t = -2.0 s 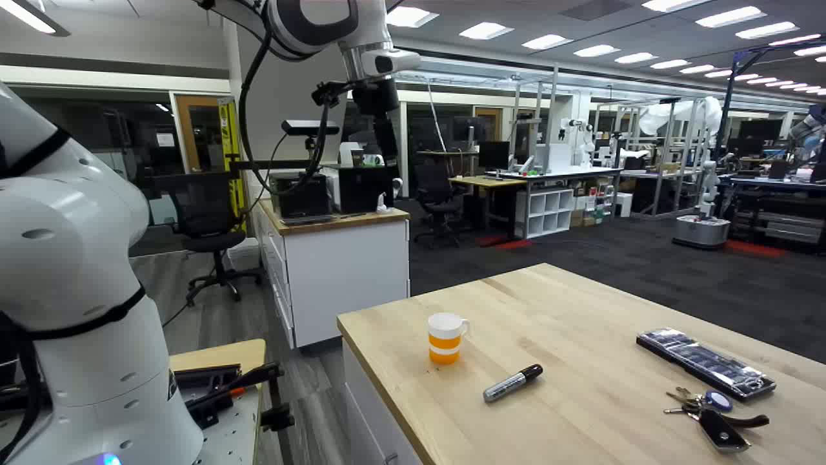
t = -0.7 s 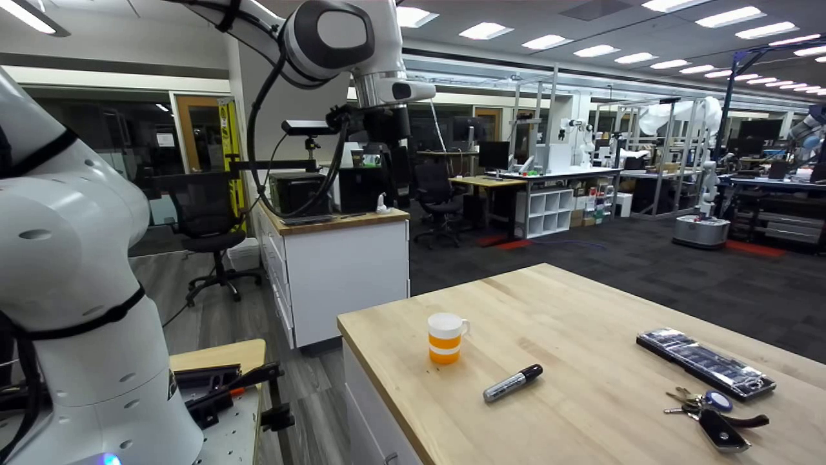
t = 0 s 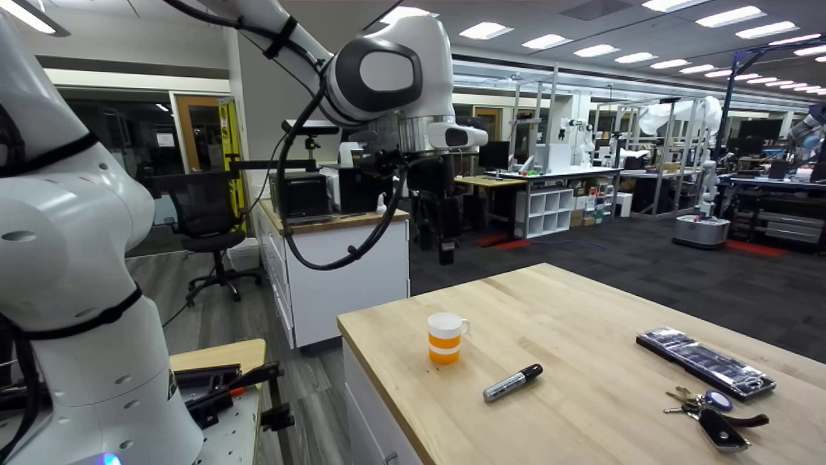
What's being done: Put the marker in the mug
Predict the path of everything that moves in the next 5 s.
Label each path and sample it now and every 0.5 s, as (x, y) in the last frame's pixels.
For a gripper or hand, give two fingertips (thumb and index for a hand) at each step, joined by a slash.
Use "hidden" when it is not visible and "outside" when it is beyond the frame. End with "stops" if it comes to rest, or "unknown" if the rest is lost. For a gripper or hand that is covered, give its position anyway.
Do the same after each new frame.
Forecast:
gripper: (447, 263)/(428, 250) (456, 273)/(436, 259) (473, 292)/(448, 277) (499, 321)/(469, 302) (526, 341)/(492, 321) (535, 372)/(501, 348) (532, 390)/(501, 362) (519, 383)/(489, 356) (500, 396)/(470, 367) (498, 405)/(467, 376) (502, 412)/(470, 382)

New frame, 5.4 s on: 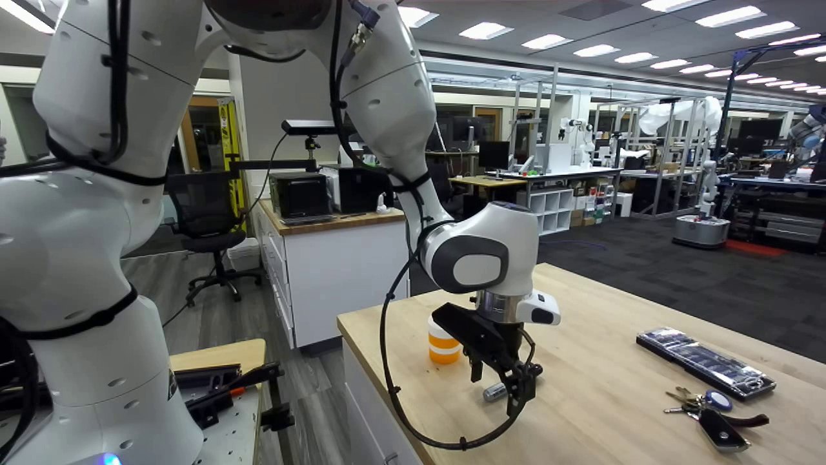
black and grey marker: (512, 382) (512, 383) (513, 381) (516, 376) (503, 349) (486, 316) (470, 284) (458, 280) (449, 279) (447, 281) (445, 287)
human hand: outside outside outside outside outside outside outside outside (33, 144)/(48, 153) (43, 146)/(58, 153) (49, 147)/(65, 154)
gripper: (511, 412)/(477, 382) (516, 411)/(486, 385) (511, 407)/(498, 395) (507, 399)/(498, 392) (505, 357)/(496, 350) (483, 319)/(474, 313) (462, 291)/(453, 286) (452, 276)/(442, 271) (446, 286)/(436, 280) stops

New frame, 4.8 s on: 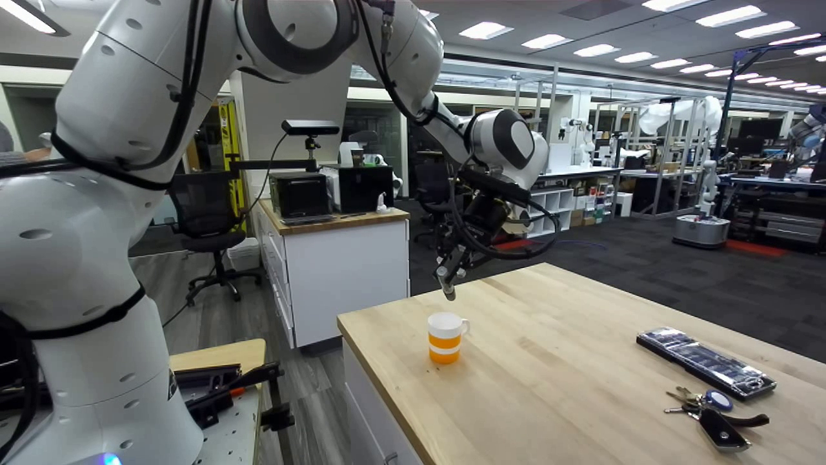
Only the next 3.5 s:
black and grey marker: (445, 283) (444, 294) (443, 305) (443, 314) (443, 318) (444, 324) stops
human hand: (49, 147)/(65, 154) outside outside outside outside outside outside (6, 129)/(47, 132)
gripper: (447, 286)/(437, 280) (447, 294)/(437, 288) (446, 304)/(436, 298) (447, 315)/(437, 308) (450, 317)/(440, 310) (456, 316)/(444, 308) (476, 311)/(445, 292) (506, 286)/(465, 266)

